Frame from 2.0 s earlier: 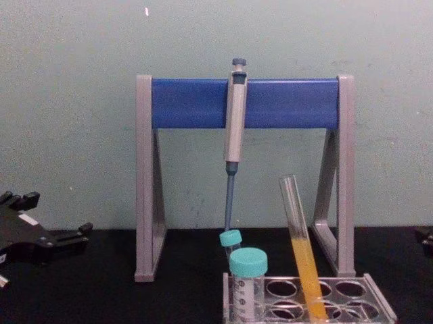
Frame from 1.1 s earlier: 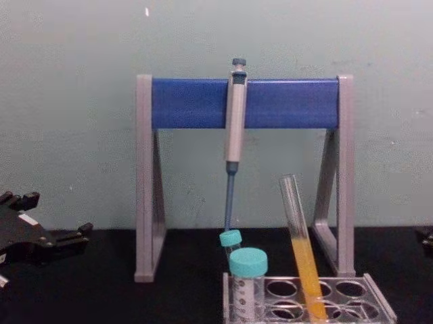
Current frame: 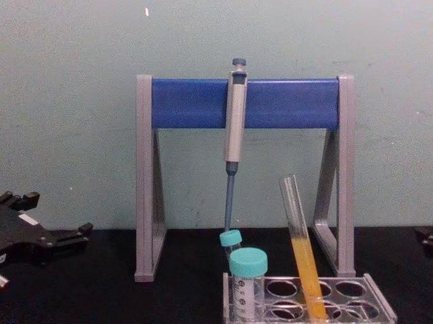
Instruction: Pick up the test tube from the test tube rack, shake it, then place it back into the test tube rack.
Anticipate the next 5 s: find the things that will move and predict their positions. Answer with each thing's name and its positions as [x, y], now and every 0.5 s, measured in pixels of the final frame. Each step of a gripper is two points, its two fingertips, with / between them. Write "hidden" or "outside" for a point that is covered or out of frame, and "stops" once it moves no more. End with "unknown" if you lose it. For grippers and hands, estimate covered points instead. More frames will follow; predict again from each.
robot's right gripper: [422, 233]/outside [422, 233]/outside [418, 229]/outside [393, 224]/outside [358, 247]/[397, 218] [323, 270]/[354, 237] [289, 258]/[322, 229] [274, 257]/[306, 228] [276, 254]/[305, 229] [284, 247]/[298, 234] [289, 244]/[296, 237]

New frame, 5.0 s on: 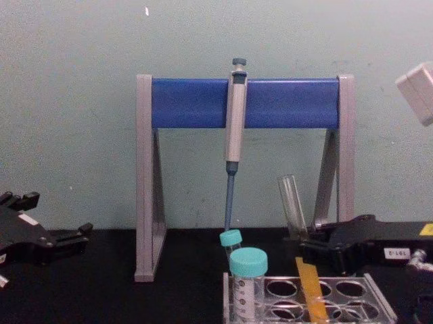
glass test tube with orange liquid: [304, 255] [309, 239] [319, 190] [329, 132] [323, 130] [354, 145] [321, 179] [302, 154] [324, 167] [346, 181] [314, 183]
robot's right gripper: [289, 244]/[296, 237] [292, 227]/[300, 220] [309, 185]/[317, 179] [317, 116]/[326, 113] [311, 116]/[320, 112] [341, 132]/[351, 128] [307, 162]/[316, 158] [290, 137]/[299, 134] [308, 137]/[317, 134] [341, 158]/[350, 154] [287, 165]/[296, 161]

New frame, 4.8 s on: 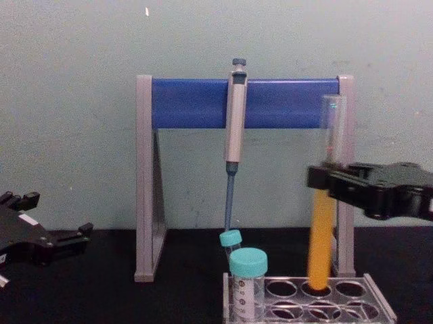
glass test tube with orange liquid: [325, 193] [296, 169] [314, 162] [346, 165] [308, 192] [310, 178] [313, 163] [313, 161] [314, 157] [316, 156] [319, 162]
robot's right gripper: [311, 175]/[320, 170] [284, 151]/[294, 148] [302, 146]/[312, 143] [335, 152]/[344, 148] [294, 174]/[304, 169] [285, 144]/[294, 141] [302, 144]/[311, 141] [301, 146]/[310, 143] [302, 142]/[311, 138] [302, 133]/[311, 130] [313, 153]/[323, 149]

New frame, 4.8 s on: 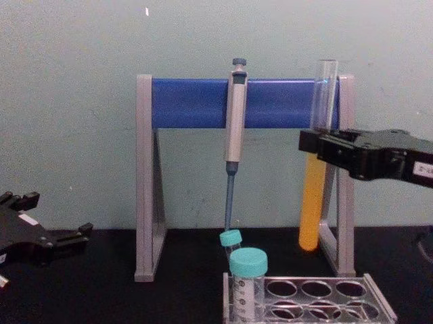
glass test tube with orange liquid: [318, 156] [321, 172] [325, 188] [327, 203] [324, 217] [322, 230] [320, 240] [319, 249] [319, 255] [317, 255] [306, 255]
robot's right gripper: [305, 140]/[315, 136] [325, 172]/[334, 168] [319, 186]/[329, 181] [314, 186]/[324, 182] [310, 202]/[319, 197] [308, 213]/[317, 208] [307, 224]/[316, 219] [305, 236]/[314, 231] [306, 244]/[315, 238] [307, 244]/[317, 238] [295, 248]/[323, 232]

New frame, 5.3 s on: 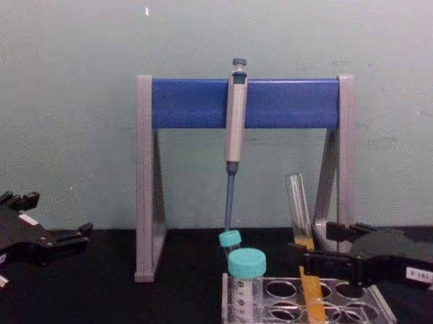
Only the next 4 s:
robot's right gripper: [291, 252]/[328, 230] [305, 244]/[344, 220] [391, 226]/outside [405, 288]/outside [395, 307]/outside stops

